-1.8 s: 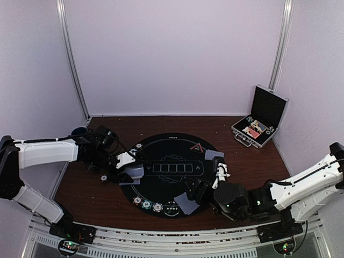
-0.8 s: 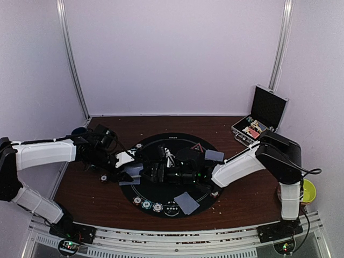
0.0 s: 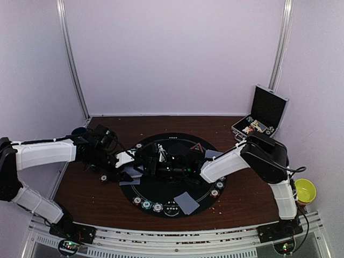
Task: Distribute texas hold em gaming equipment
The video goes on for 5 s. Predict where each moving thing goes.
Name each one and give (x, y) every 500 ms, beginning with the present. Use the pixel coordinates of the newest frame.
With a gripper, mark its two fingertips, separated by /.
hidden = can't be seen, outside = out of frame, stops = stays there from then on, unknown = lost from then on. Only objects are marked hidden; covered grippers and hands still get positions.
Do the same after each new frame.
blue-backed card deck: (133, 170) (133, 170) (133, 170) (132, 169) (128, 167) (116, 162) (110, 161) stops
spades number card: (134, 169) (136, 169) (141, 168) (152, 157) (167, 135) hidden hidden hidden hidden hidden hidden
king face card: hidden hidden hidden (132, 168) (128, 166) (116, 160) (111, 160) stops
left gripper: (137, 162)/(134, 180) (137, 162)/(133, 180) (137, 162)/(133, 180) (136, 162)/(132, 179) (132, 159)/(128, 177) (119, 154)/(116, 172) (114, 154)/(111, 172) stops
right gripper: (134, 166)/(134, 170) (137, 167)/(138, 169) (143, 165)/(143, 167) (154, 154)/(154, 156) (165, 137)/(166, 139) (149, 156)/(150, 158) (143, 163)/(144, 164) (142, 166)/(143, 168) (142, 166)/(143, 168) (142, 165)/(145, 168) (141, 165)/(147, 169)

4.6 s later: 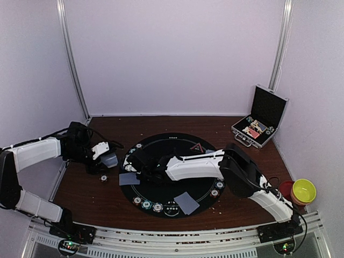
blue-backed card deck: (109, 160) (109, 160) (109, 161) (112, 162) (115, 164) (120, 167) stops
king face card: (109, 159) (109, 159) (109, 159) (112, 160) (116, 163) (120, 166) (121, 169) (124, 169) (131, 168) (144, 156) (161, 134)
left gripper: (112, 153)/(109, 171) (112, 153)/(109, 171) (112, 153)/(109, 171) (115, 154)/(112, 172) (119, 156)/(116, 174) (123, 160)/(121, 177) (124, 162)/(122, 179) stops
right gripper: (142, 164)/(146, 168) (141, 166)/(147, 169) (145, 161)/(152, 165) (133, 160)/(139, 166) (125, 162)/(129, 168) (120, 166)/(123, 170) (119, 168)/(120, 170) (124, 167)/(125, 169) (130, 165)/(131, 166) (143, 154)/(144, 156) (160, 145)/(161, 147)

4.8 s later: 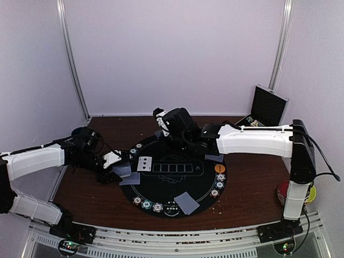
right gripper: (161, 137)/(162, 139) (158, 161)/(159, 163) (155, 163)/(156, 165) (154, 165)/(155, 167) (154, 166)/(155, 168) (153, 166)/(155, 168) (153, 165)/(157, 168) (152, 165)/(159, 169) (151, 165)/(158, 170) (145, 165)/(151, 170) (139, 165)/(144, 170)

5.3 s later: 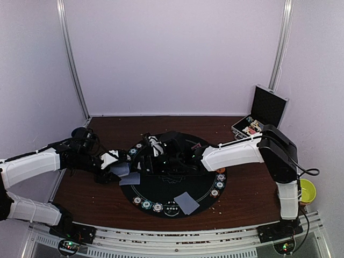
queen face card: (120, 169) (120, 169) (120, 169) (120, 169) (127, 169) (131, 168) (141, 155) hidden hidden hidden hidden
right gripper: (134, 164)/(140, 170) (124, 163)/(129, 170) (120, 164)/(123, 169) (120, 168)/(120, 169) (127, 165)/(127, 167) (129, 164)/(130, 166) (147, 150)/(147, 152) (171, 151)/(172, 153) (167, 168)/(168, 170) stops

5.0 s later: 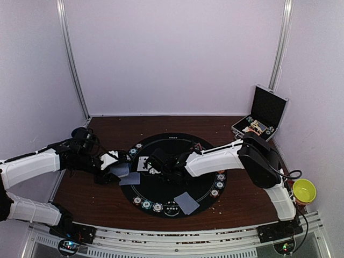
right gripper: (166, 168)/(167, 169) (165, 167)/(169, 170) (164, 168)/(170, 172) (162, 169)/(171, 173) (164, 164)/(178, 169) (177, 155)/(191, 157) (187, 149)/(201, 148) (188, 153)/(201, 150) (188, 154)/(201, 150) (183, 154)/(194, 150) (171, 154)/(182, 152)

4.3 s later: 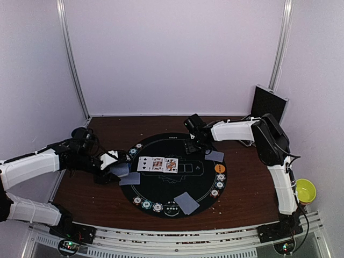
blue-backed card deck: (119, 170) (118, 170) (116, 169) (115, 168) (113, 167) (113, 168) (113, 168) (113, 168) (113, 168) (114, 169) (118, 171)
red and black triangular marker: (197, 147) hidden hidden hidden hidden hidden hidden hidden hidden (133, 169) (133, 169)
left gripper: (123, 162)/(121, 180) (121, 162)/(119, 179) (120, 161)/(118, 178) (118, 161)/(116, 178) (116, 160)/(114, 177) (116, 160)/(114, 177) (116, 161)/(114, 178) (116, 161)/(114, 178) (116, 161)/(114, 178) (117, 161)/(115, 179) (121, 163)/(119, 180)
right gripper: (188, 153)/(200, 149) (176, 154)/(188, 151) (164, 155)/(175, 153) (152, 155)/(163, 154) (134, 170)/(145, 168) (132, 173)/(142, 171) (130, 177)/(139, 173) (129, 177)/(138, 174) (128, 179)/(139, 175) (134, 160)/(141, 167) (134, 162)/(140, 169)

